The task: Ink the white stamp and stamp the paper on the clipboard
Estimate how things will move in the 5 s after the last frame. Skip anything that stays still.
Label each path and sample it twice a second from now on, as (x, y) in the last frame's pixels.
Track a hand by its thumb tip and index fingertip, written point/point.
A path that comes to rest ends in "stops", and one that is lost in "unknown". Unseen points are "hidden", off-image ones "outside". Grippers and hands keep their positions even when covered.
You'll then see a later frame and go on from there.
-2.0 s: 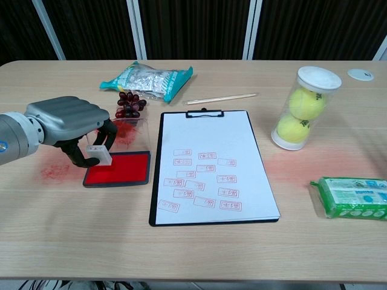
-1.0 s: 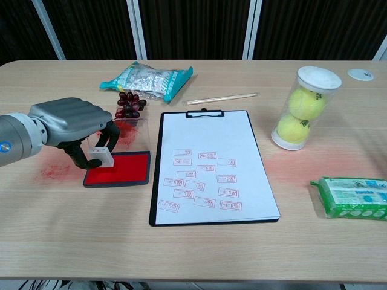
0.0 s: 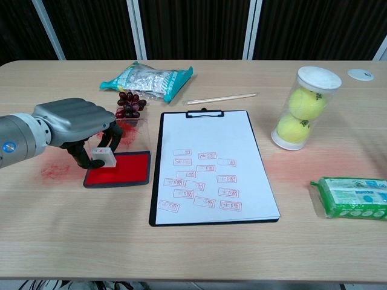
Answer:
white stamp with red base: (105, 160) (106, 160) (107, 154) (109, 156) (110, 161) (111, 160) (118, 152) (144, 140) (177, 168) (191, 186) (197, 197)
robot hand: (102, 163)/(111, 152) (104, 164)/(113, 152) (105, 157)/(114, 146) (107, 159)/(115, 147) (108, 165)/(117, 153) (110, 164)/(119, 152) (116, 156)/(124, 143) (143, 145)/(151, 130) (176, 173)/(185, 157) (190, 190)/(198, 174) (196, 202)/(205, 185)

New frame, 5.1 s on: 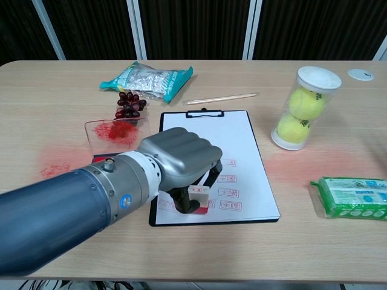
white stamp with red base: (198, 199) (199, 201) (198, 202) (199, 202) (199, 202) (199, 202) (199, 202) (200, 198) (206, 179) (155, 152) (83, 153)
robot hand: (197, 204)/(206, 187) (197, 205)/(206, 188) (197, 207)/(206, 190) (197, 207)/(206, 191) (198, 208)/(206, 192) (198, 208)/(207, 192) (198, 208)/(207, 192) (199, 203)/(208, 187) (206, 184)/(215, 167) (154, 157)/(164, 140) (80, 157)/(89, 143)

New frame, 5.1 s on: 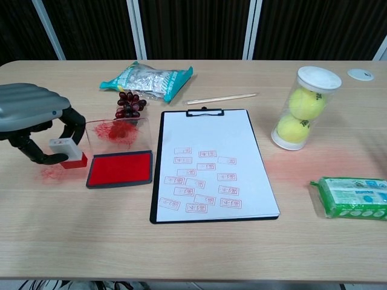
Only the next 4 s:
white stamp with red base: (69, 153) (53, 162) (52, 166) (51, 166) (49, 167) (46, 167) (43, 167) stops
robot hand: (65, 157)/(74, 143) (49, 166)/(58, 153) (48, 170)/(57, 157) (47, 170)/(57, 158) (45, 170)/(55, 158) (43, 170)/(53, 157) (41, 171)/(53, 159) (33, 176)/(58, 155) (19, 160)/(54, 105)

